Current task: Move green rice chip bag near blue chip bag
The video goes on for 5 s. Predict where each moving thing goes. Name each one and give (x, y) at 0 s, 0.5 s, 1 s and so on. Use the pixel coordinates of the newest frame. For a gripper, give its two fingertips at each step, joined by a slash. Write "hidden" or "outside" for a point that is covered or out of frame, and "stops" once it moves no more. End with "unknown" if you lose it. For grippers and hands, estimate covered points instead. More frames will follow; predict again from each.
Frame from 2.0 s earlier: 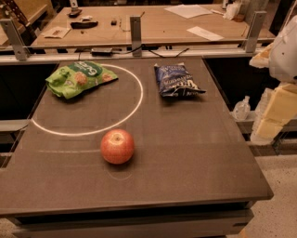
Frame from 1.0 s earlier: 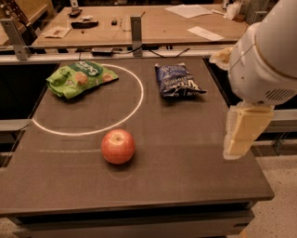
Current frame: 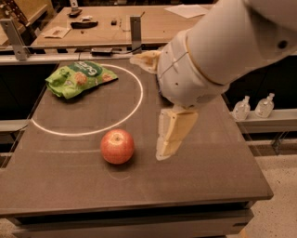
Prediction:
robot gripper with yellow fingers: (131, 60)/(160, 158) (111, 71)/(140, 175) (104, 76)/(132, 181) (113, 73)/(138, 179) (139, 66)/(155, 172) (194, 55)/(202, 150) (220, 53)/(234, 131) (199, 47)/(227, 111) (172, 33)/(204, 89) (158, 13)/(197, 72) (148, 4)/(188, 64)

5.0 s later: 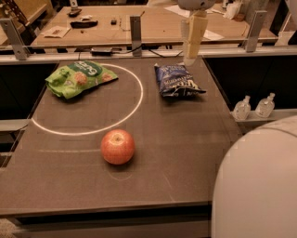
robot gripper with yellow fingers: (148, 4)/(188, 64) (143, 2)/(183, 62) (123, 3)/(169, 57) (106, 3)/(157, 55) (103, 2)/(153, 58) (91, 4)/(140, 64) (77, 7)/(126, 68) (67, 13)/(115, 72) (64, 15)/(107, 76) (62, 15)/(103, 80) (62, 17)/(100, 83)

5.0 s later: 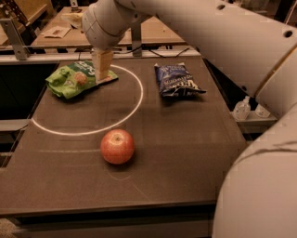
robot gripper with yellow fingers: (62, 17)/(100, 83) (66, 18)/(100, 84) (64, 29)/(97, 91) (62, 43)/(93, 100) (62, 49)/(90, 105) (60, 51)/(87, 106) (58, 48)/(83, 103) (58, 53)/(76, 90) (62, 61)/(67, 68) (62, 56)/(65, 59) (63, 55)/(65, 58)

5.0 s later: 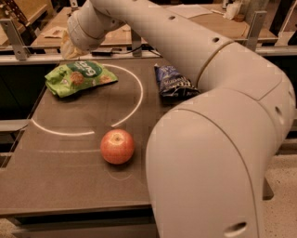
robot gripper with yellow fingers: (63, 55)/(65, 58) (68, 58)/(73, 65) (69, 53)/(81, 72) (51, 37)/(91, 78) (37, 35)/(94, 82) (31, 41)/(90, 86) (28, 46)/(84, 92) (31, 30)/(79, 88) (36, 14)/(72, 87) (44, 31)/(78, 101) (53, 49)/(85, 114)

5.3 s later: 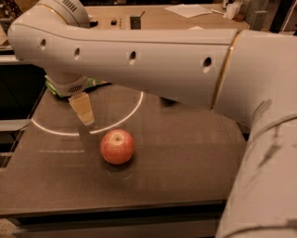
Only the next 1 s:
robot gripper with yellow fingers: (58, 60)/(89, 124) (61, 58)/(87, 116) (65, 56)/(85, 108)

